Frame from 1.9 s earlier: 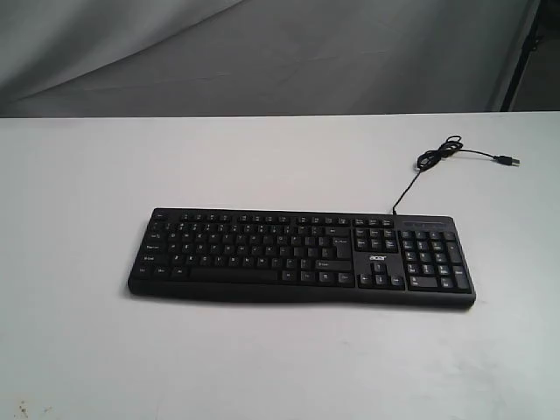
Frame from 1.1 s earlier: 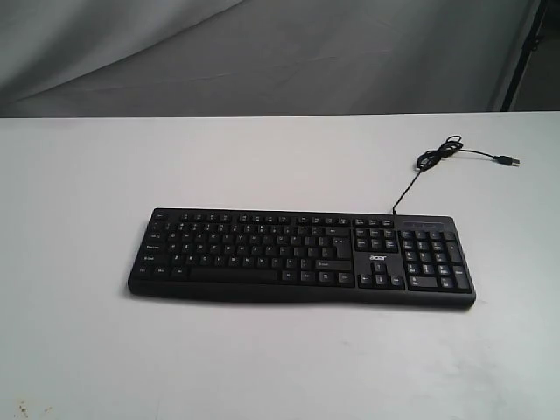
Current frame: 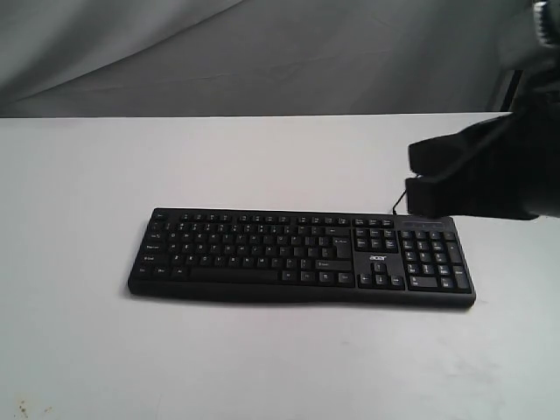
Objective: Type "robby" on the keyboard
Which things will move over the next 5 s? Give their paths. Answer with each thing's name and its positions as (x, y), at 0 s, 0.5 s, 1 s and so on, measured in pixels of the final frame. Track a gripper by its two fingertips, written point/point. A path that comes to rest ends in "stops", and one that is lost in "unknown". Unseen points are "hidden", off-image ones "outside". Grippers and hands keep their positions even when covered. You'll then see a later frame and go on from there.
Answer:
robot's right gripper: (417, 151)/(417, 151) (295, 143)/(295, 143) (250, 207)/(250, 207) (241, 219)/(241, 219) (235, 221)/(235, 221) (208, 205)/(208, 205) (205, 220)/(205, 220) (208, 225)/(208, 225) (209, 225)/(209, 225) (211, 230)/(211, 230) (277, 222)/(277, 222)

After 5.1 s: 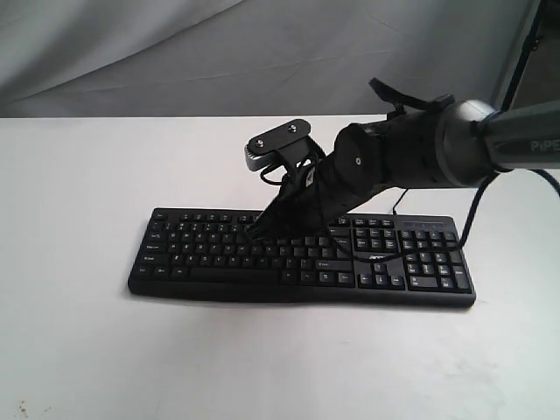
robot's right gripper: (277, 223)/(277, 223) (276, 227)/(276, 227) (281, 226)/(281, 226) (280, 226)/(280, 226) (281, 230)/(281, 230) (278, 233)/(278, 233) (222, 233)/(222, 233) (227, 252)/(227, 252) (228, 257)/(228, 257) (226, 246)/(226, 246) (229, 255)/(229, 255)

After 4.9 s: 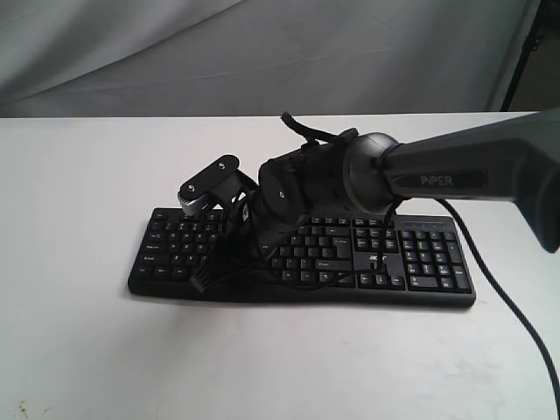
robot's right gripper: (229, 255)/(229, 255) (229, 256)/(229, 256) (224, 229)/(224, 229) (236, 222)/(236, 222) (234, 224)/(234, 224) (238, 221)/(238, 221) (236, 230)/(236, 230) (237, 220)/(237, 220) (317, 202)/(317, 202) (391, 205)/(391, 205) outside

